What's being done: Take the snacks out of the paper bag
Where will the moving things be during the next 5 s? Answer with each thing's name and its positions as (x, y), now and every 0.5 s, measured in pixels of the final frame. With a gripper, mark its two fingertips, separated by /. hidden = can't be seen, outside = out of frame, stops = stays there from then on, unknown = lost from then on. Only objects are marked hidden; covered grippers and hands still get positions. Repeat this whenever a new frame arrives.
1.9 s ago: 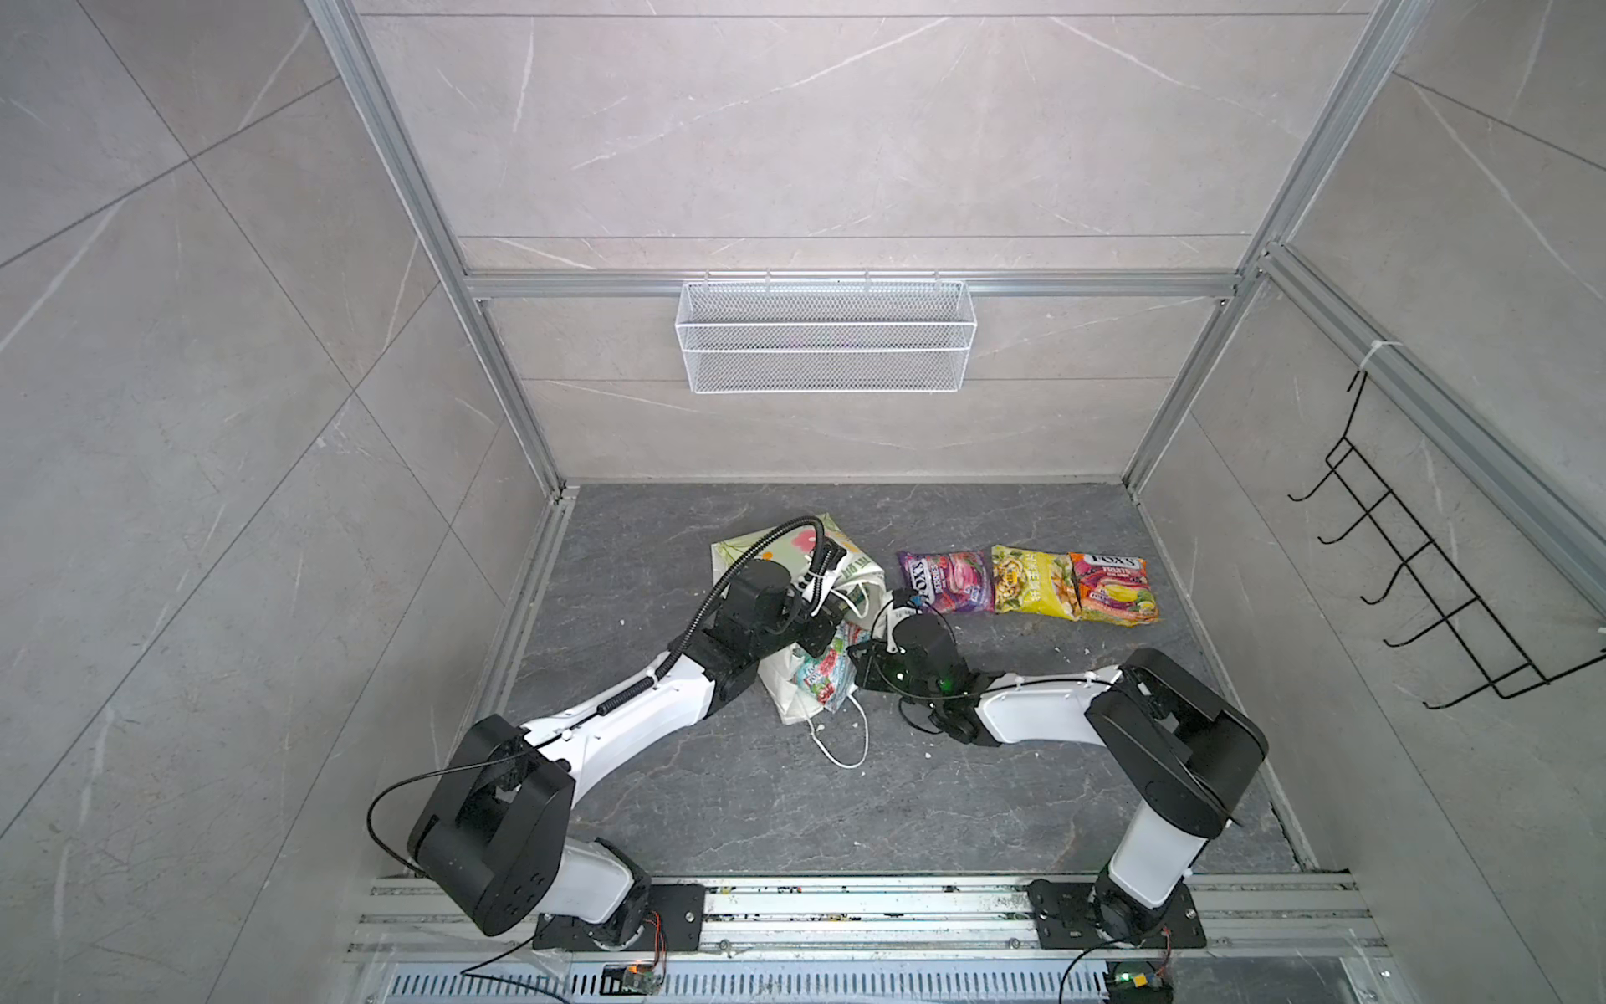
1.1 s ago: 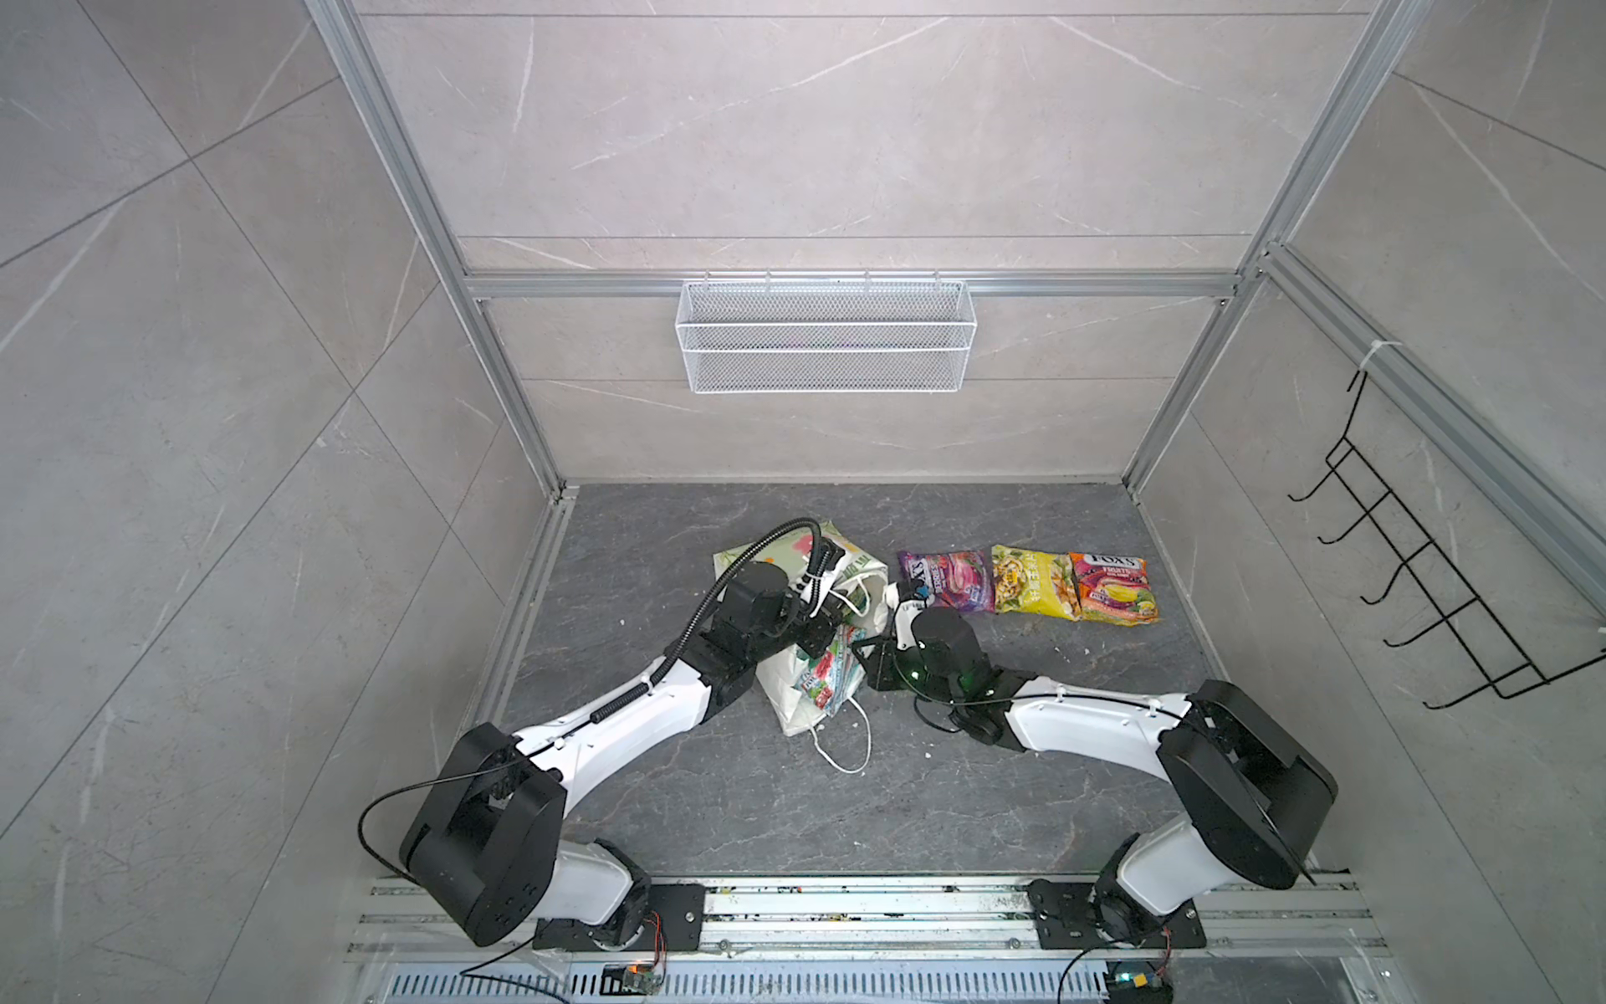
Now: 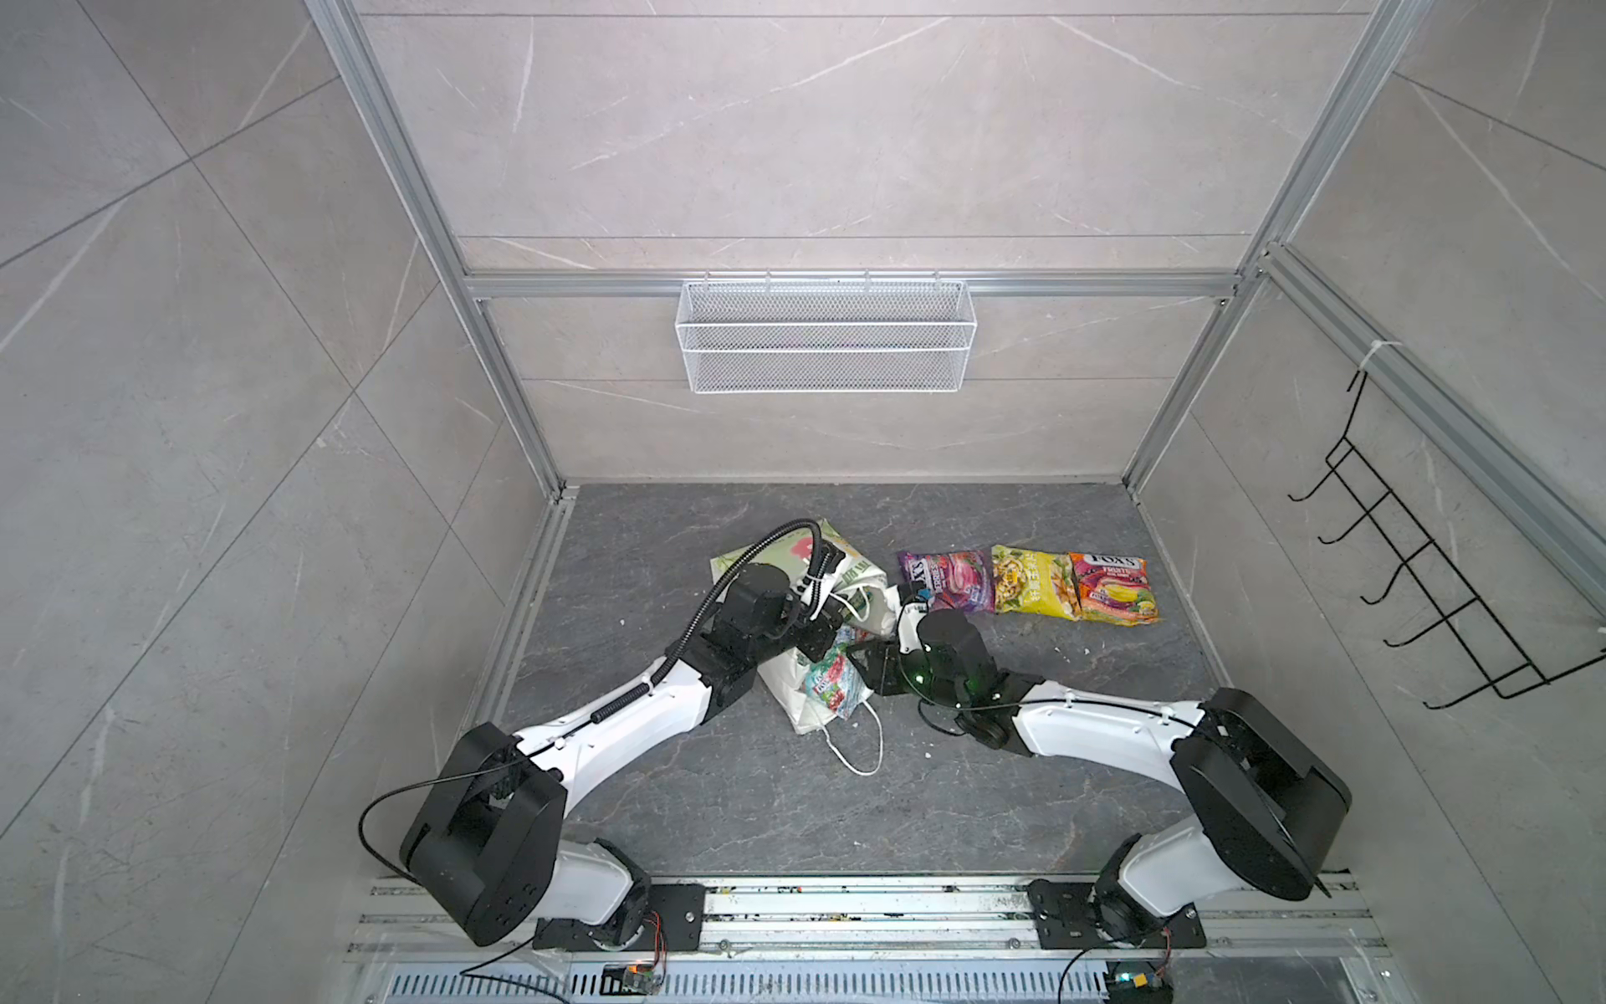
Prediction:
teal candy packet: (838, 668) (841, 668) (843, 665) (843, 663) (844, 662) (846, 660) (846, 660) (846, 658) (871, 660) (913, 665) (955, 667)
right gripper: (843, 648)/(856, 668) (841, 633)/(851, 658) (845, 642)/(852, 663) (852, 663)/(861, 679) (850, 690)/(863, 703) (840, 701)/(852, 713) (845, 699)/(855, 709) (844, 682)/(850, 690) (876, 674)/(880, 682) (931, 672)/(934, 681) (976, 668)/(978, 678)

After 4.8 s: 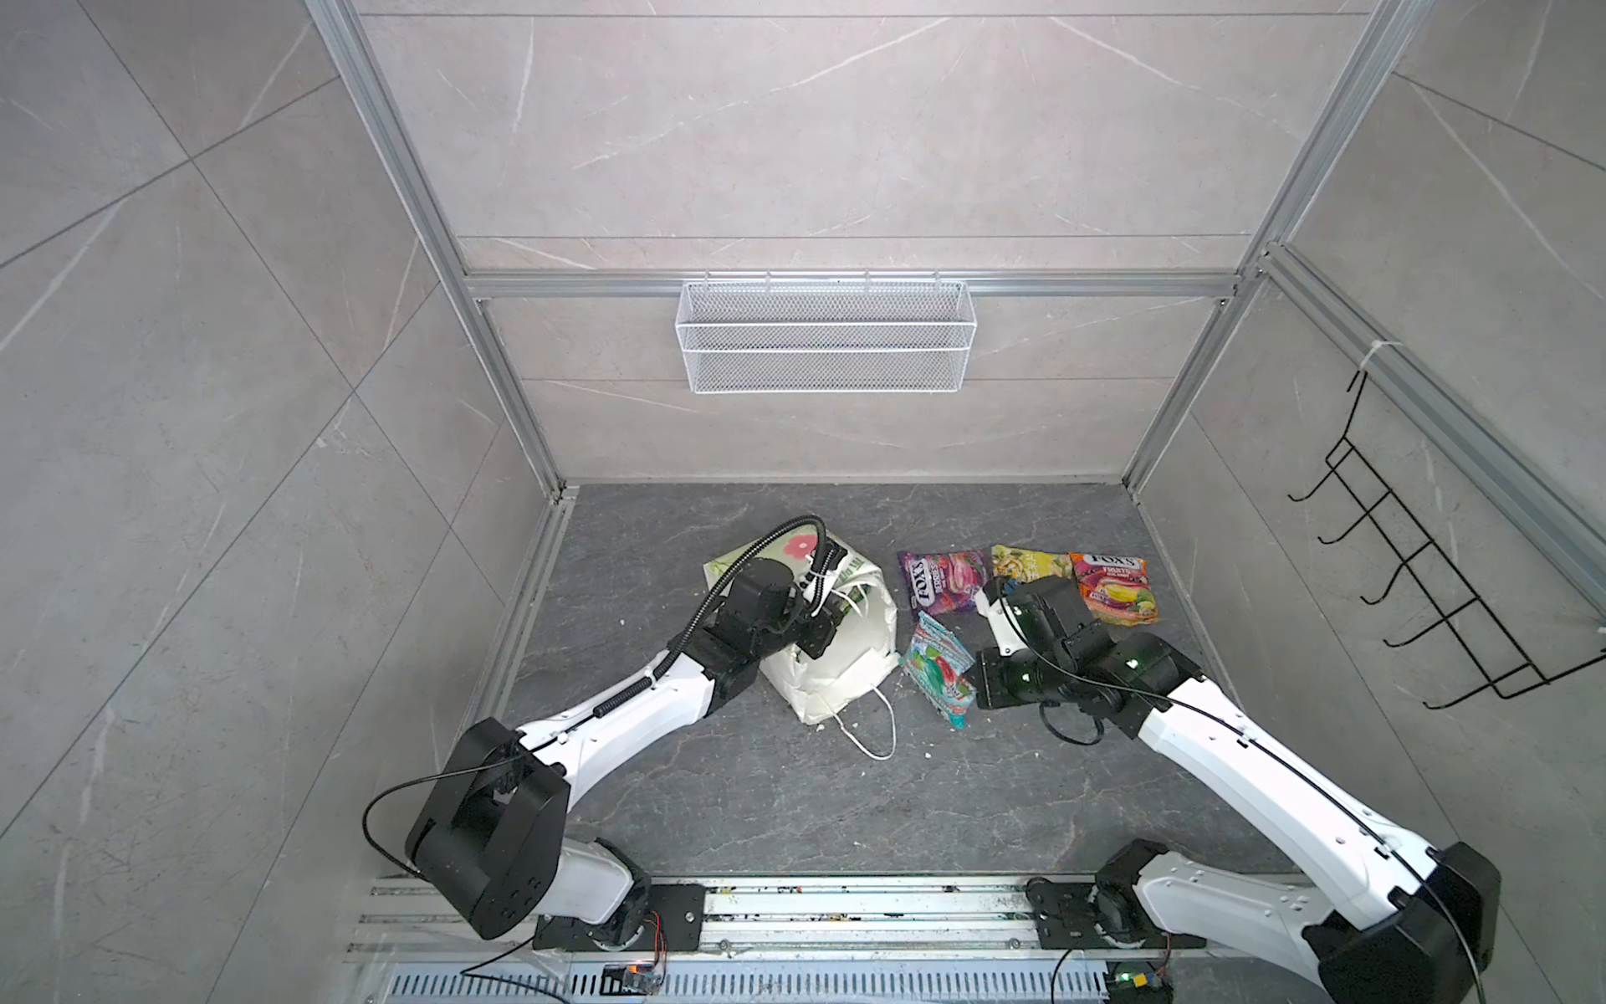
teal candy packet: (939, 668) (981, 665) (1023, 663) (1039, 676) (1046, 690) (1052, 689) (1073, 676) (1093, 667) (1108, 664) stops
right gripper: (964, 670)/(966, 680) (994, 666)/(997, 676) (1025, 661)/(1028, 671) (1017, 667)/(1022, 675) (999, 677)/(1007, 682) (998, 683)/(1006, 688) (1015, 680)/(1024, 685) (1036, 677)/(1046, 682) (1055, 675)/(1065, 680) (1053, 638)/(1069, 651) (958, 640)/(975, 666)

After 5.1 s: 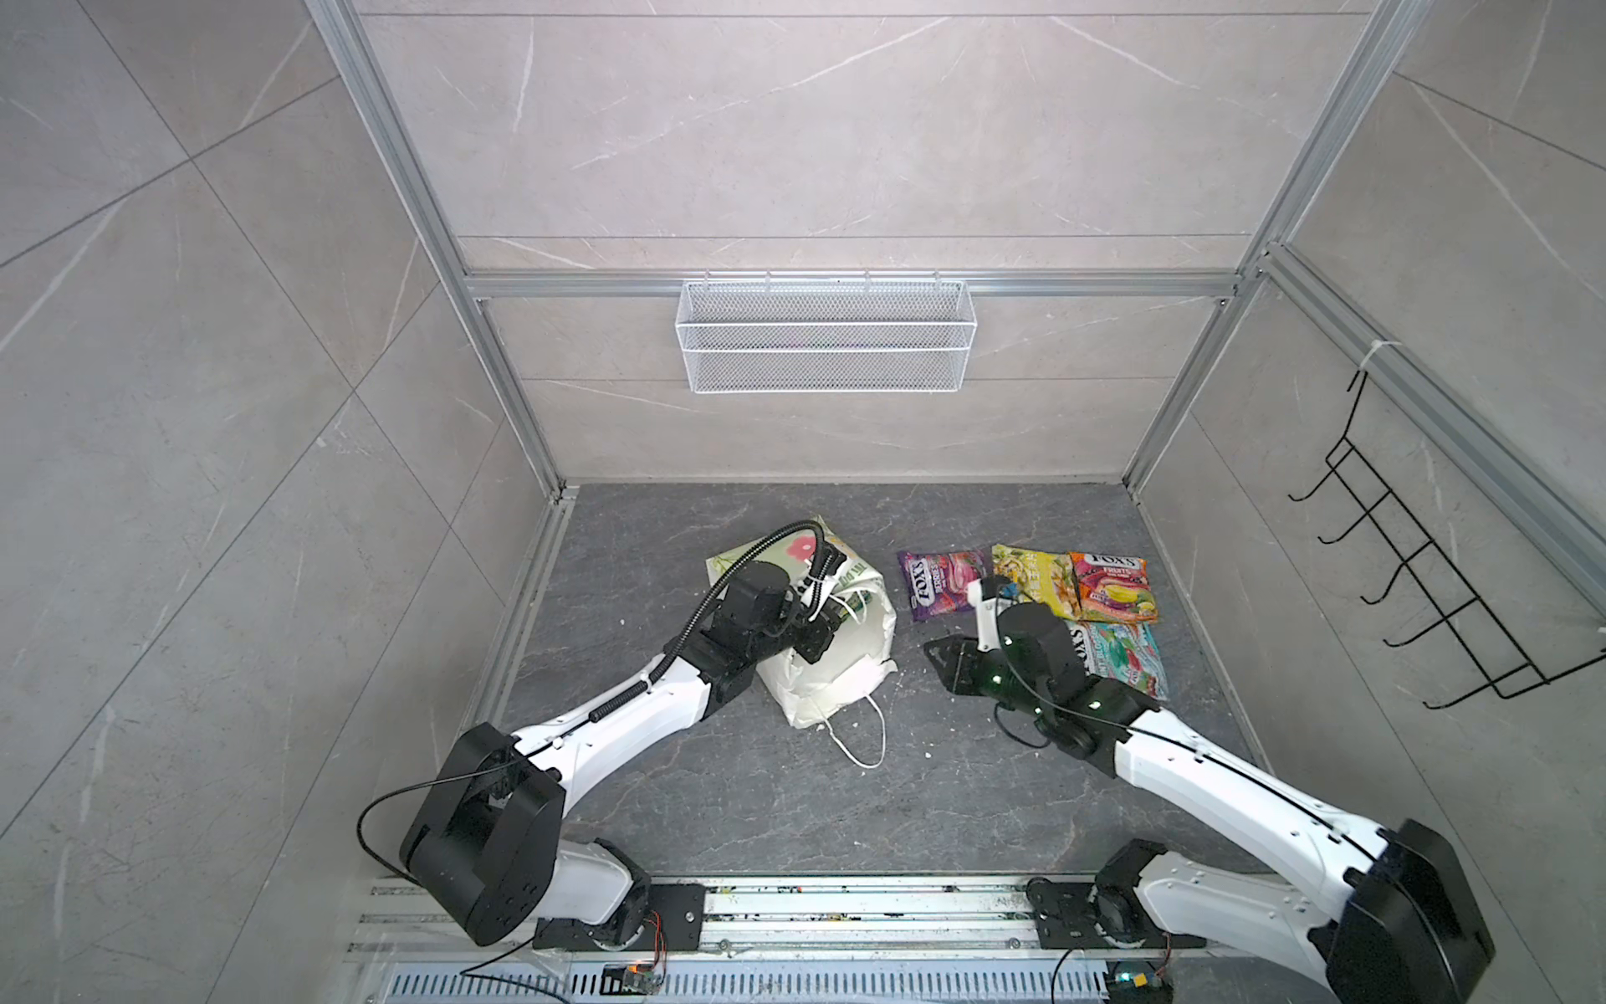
right gripper: (923, 645)/(941, 675) (841, 687)/(853, 718) (813, 682)/(820, 712) (811, 654)/(819, 684) (799, 643)/(808, 671) (790, 639)/(799, 662) (791, 638)/(798, 654) (807, 643)/(812, 653) (827, 653)/(829, 663) stops

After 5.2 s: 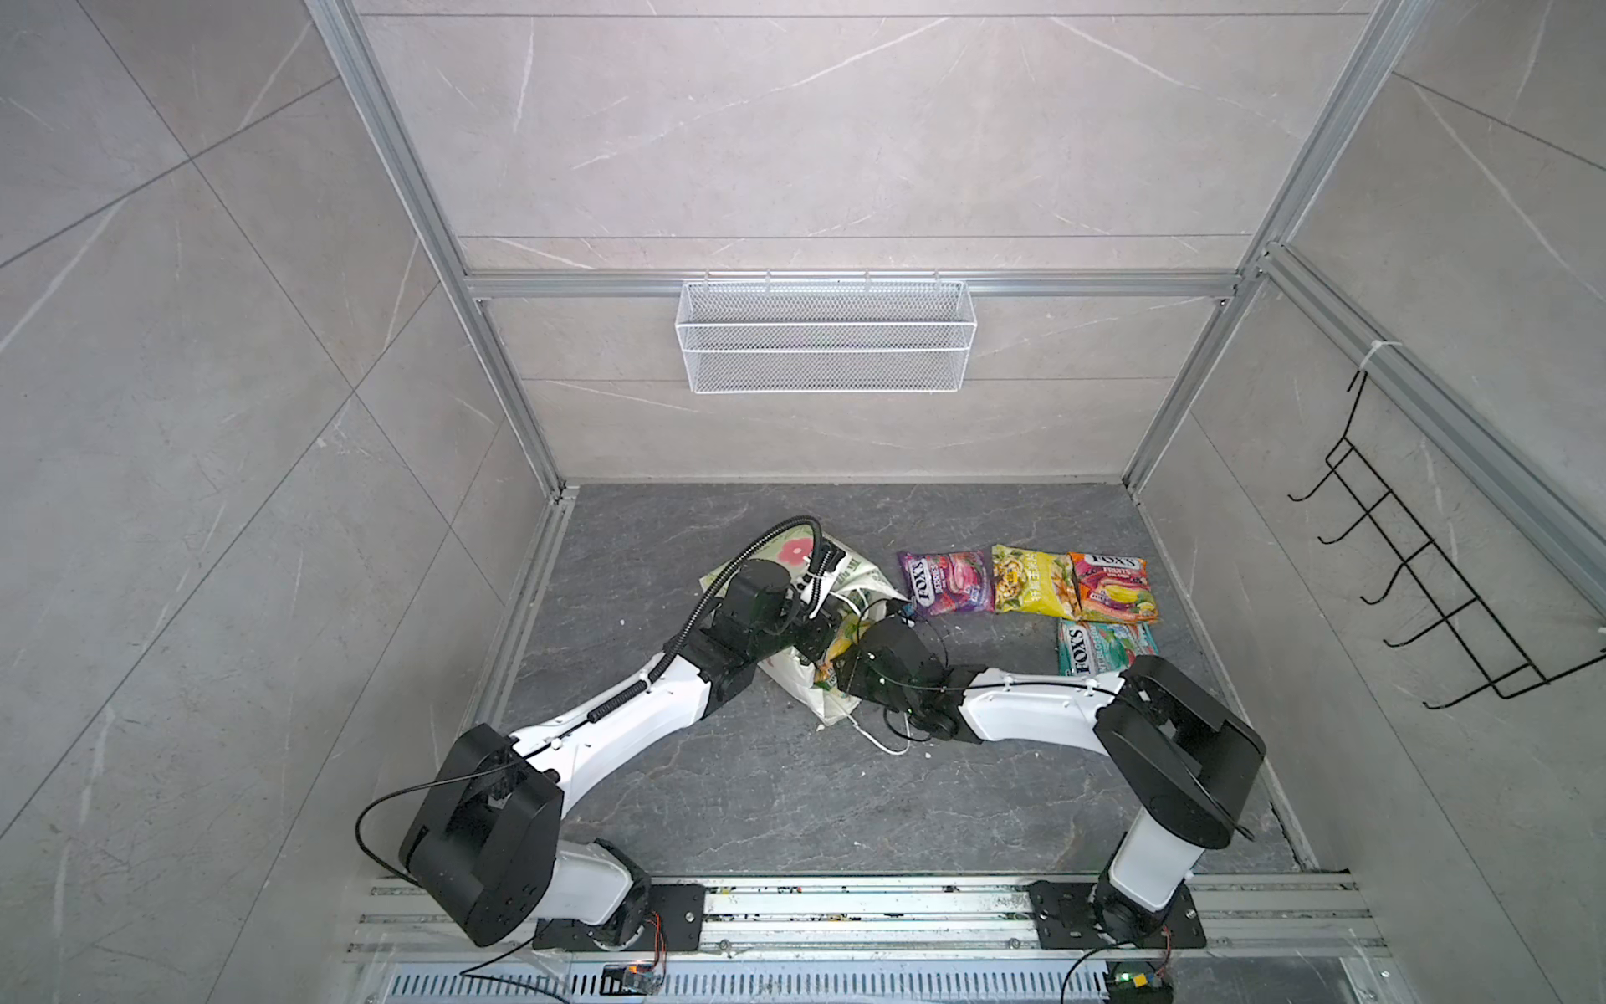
green and yellow candy packet: (833, 645) (835, 644) (841, 643) (868, 643) (923, 630) (979, 653) (989, 660) (998, 662) (1009, 660) (1020, 658) (1028, 659)
right gripper: (836, 660)/(838, 670) (837, 656)/(840, 666) (844, 652)/(847, 662) (876, 650)/(878, 660) (944, 633)/(946, 643) (984, 630)/(989, 640) (993, 639)/(999, 646) (1003, 646)/(1011, 651) (1013, 649)/(1021, 653) (1022, 652)/(1032, 654) (1031, 651)/(1050, 655)

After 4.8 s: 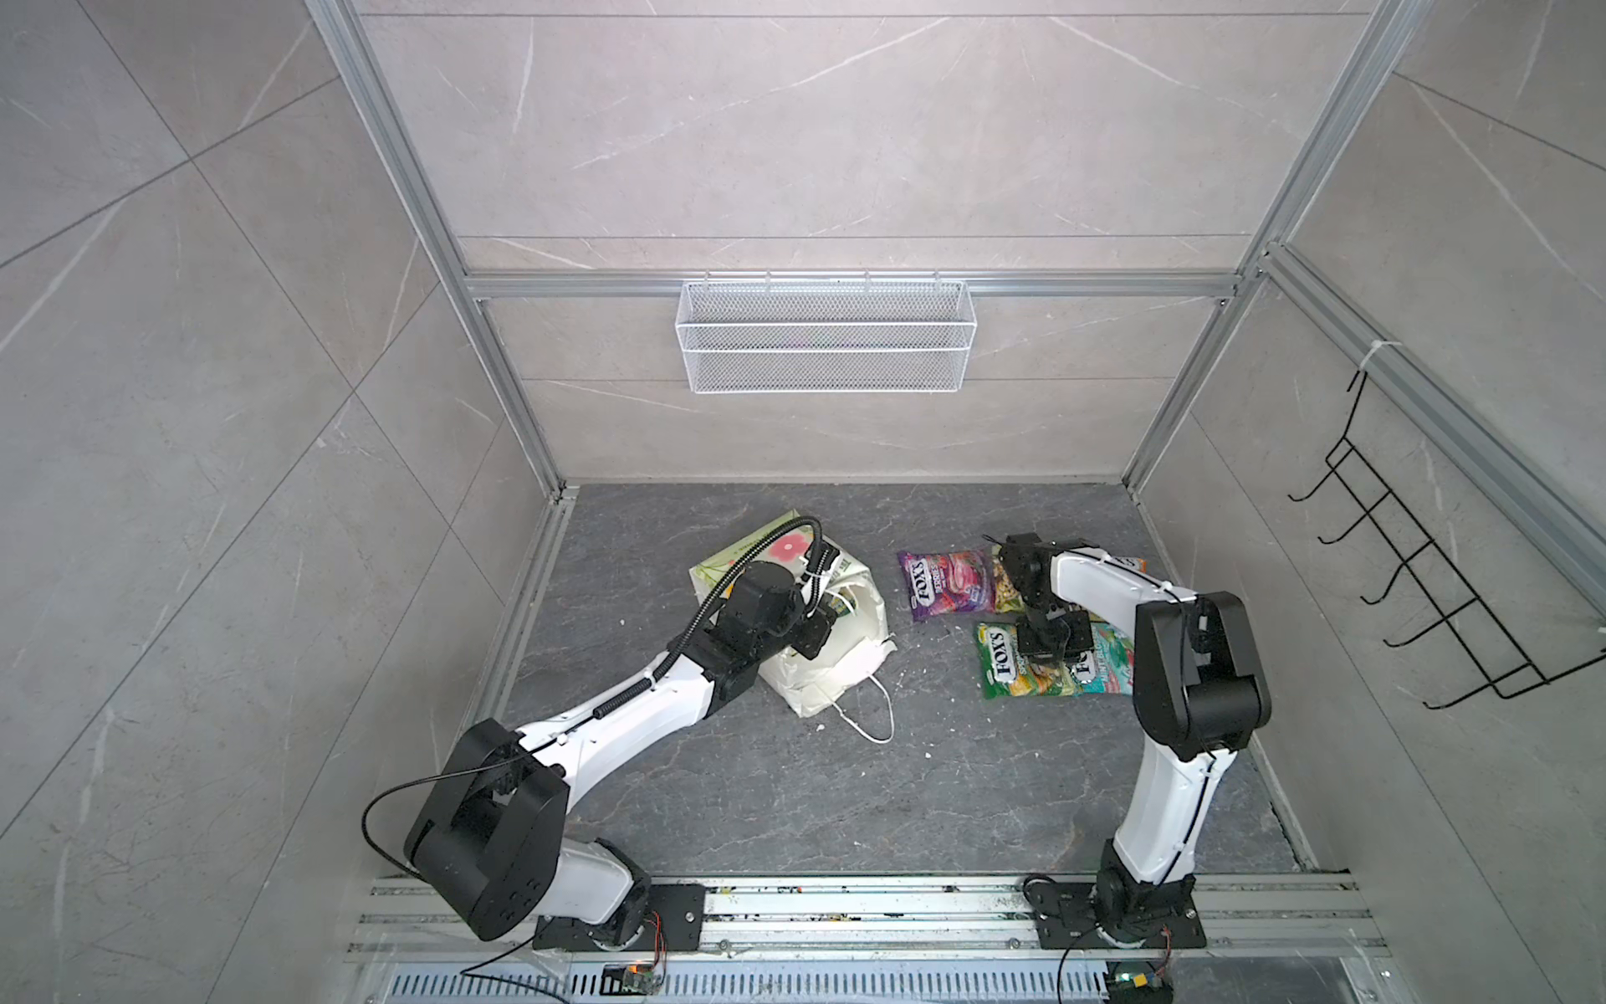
green snack packet: hidden hidden (828, 620) (830, 621) hidden hidden hidden hidden hidden (853, 640) (873, 638)
right gripper: (1029, 653)/(1041, 655) (1017, 649)/(1041, 656) (934, 643)/(952, 659) (866, 642)/(880, 668) (830, 641)/(841, 670) (815, 635)/(825, 661) (814, 633)/(820, 656) (815, 635)/(819, 652) (818, 640)/(821, 650) (843, 653)/(846, 663) (873, 640)/(877, 650)

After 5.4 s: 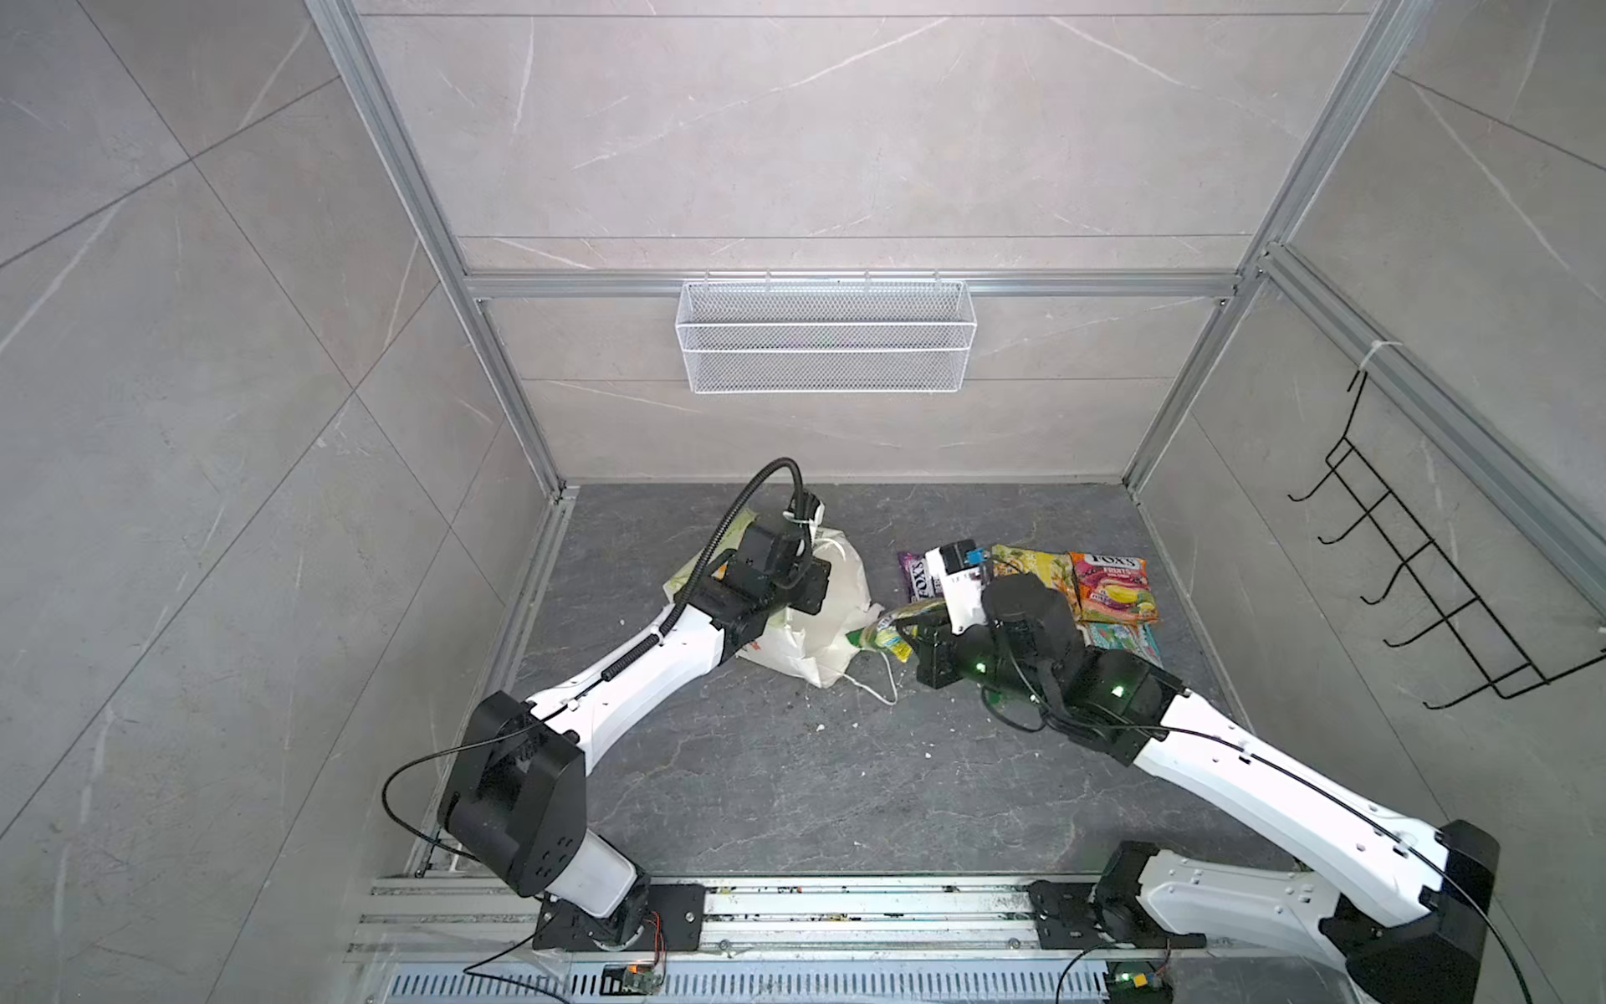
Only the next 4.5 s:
white paper bag: (780, 602) (785, 604) (777, 607) (773, 605) (769, 605) (768, 605) (768, 605) (768, 605) (772, 598) (788, 570)
green snack packet: (893, 635) (969, 591) (972, 588) (955, 594) (943, 599) (916, 629) (889, 657) (886, 651) (900, 642) (908, 638)
left gripper: (821, 562)/(826, 570) (775, 535)/(777, 545) (741, 536)/(744, 546) (735, 529)/(738, 551) (727, 525)/(726, 554) (732, 589)/(743, 612) (741, 663)/(763, 677) (753, 701)/(763, 704) (748, 687)/(759, 692) (760, 655)/(773, 660)
right gripper: (898, 625)/(903, 635) (965, 585)/(968, 595) (967, 579)/(969, 589) (952, 584)/(954, 594) (941, 587)/(943, 597) (913, 614)/(917, 622) (887, 639)/(892, 647) (884, 634)/(889, 641) (898, 627)/(903, 635) (906, 625)/(911, 633)

